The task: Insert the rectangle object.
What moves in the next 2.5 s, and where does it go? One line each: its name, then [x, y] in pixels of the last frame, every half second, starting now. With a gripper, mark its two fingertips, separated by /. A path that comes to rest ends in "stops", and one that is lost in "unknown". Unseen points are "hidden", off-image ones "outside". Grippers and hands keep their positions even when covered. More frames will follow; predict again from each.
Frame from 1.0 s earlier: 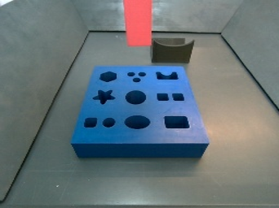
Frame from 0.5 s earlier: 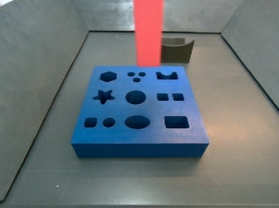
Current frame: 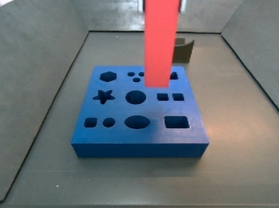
red rectangular block: [160, 36] [175, 75] [180, 82] [177, 89] [174, 96] [170, 102]
blue board with shaped holes: [139, 109] [139, 109] [139, 109] [136, 108] [133, 107] [130, 106]
robot gripper: [141, 12]/[182, 13] [157, 65]/[198, 66] [164, 73]/[202, 73] [162, 81]/[198, 82] [159, 90]/[194, 90] [157, 98]/[190, 99]

